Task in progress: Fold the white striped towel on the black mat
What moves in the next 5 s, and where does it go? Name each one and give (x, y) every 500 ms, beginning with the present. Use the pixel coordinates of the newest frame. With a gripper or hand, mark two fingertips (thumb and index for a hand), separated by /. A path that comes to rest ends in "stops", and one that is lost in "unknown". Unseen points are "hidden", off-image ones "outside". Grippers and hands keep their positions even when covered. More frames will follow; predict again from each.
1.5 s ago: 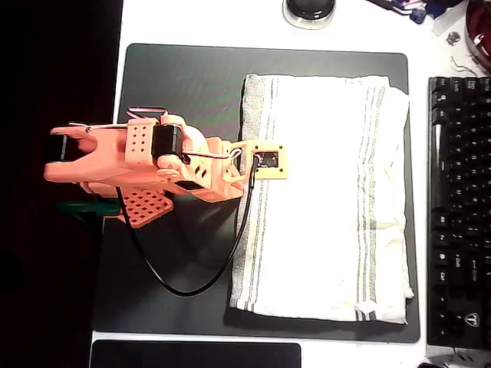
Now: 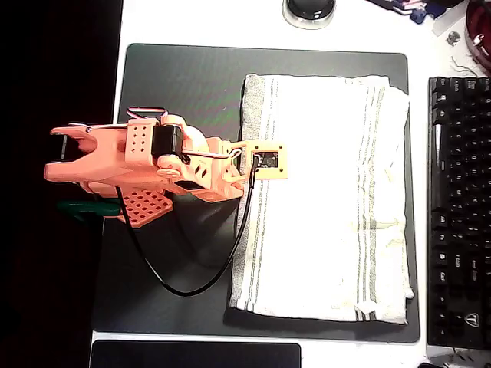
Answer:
orange robot gripper: (244, 192)/(245, 184) (244, 192)/(245, 184) (244, 192)/(245, 184) (244, 192)/(245, 184) (244, 192)/(245, 184) (246, 186)/(246, 178) (249, 176)/(248, 169) (260, 146)/(258, 136) (276, 102)/(274, 88) (291, 59)/(290, 40) (301, 61)/(300, 41)
human hand: outside outside outside outside outside outside outside outside outside (23, 295)/(52, 255) (39, 297)/(70, 262)

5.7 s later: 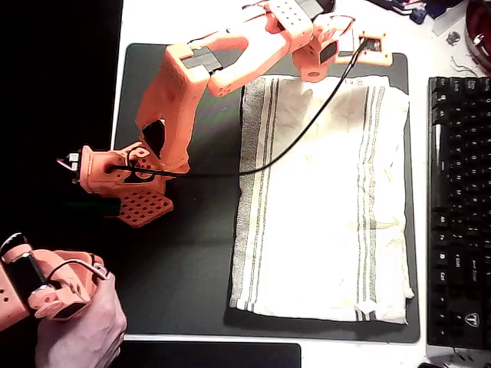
white striped towel: (322, 199) (322, 199) (322, 199) (321, 188) (319, 179) (321, 182) (320, 201) (317, 231) (316, 238) stops
orange robot gripper: (311, 81)/(311, 60) (308, 95)/(309, 75) (305, 87)/(306, 76) (305, 73)/(305, 64) (306, 62)/(306, 56) (314, 73)/(315, 67) (322, 129)/(324, 122) (302, 248)/(306, 242) (290, 262)/(296, 252) (278, 249)/(287, 234) (249, 221)/(257, 203)
human hand: (68, 301)/(101, 274) (70, 306)/(102, 279) (65, 291)/(96, 265) (49, 293)/(82, 260) (31, 305)/(63, 269) (6, 353)/(32, 319) outside outside outside outside outside

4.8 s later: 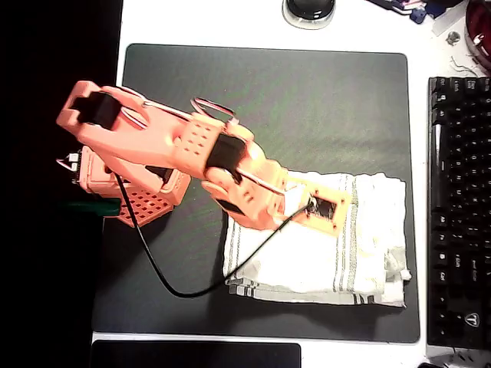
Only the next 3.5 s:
orange robot gripper: (265, 230)/(273, 212) (226, 207)/(232, 188) (216, 217)/(225, 199) (225, 208)/(230, 197) (235, 190)/(236, 182) (243, 191)/(243, 183) stops

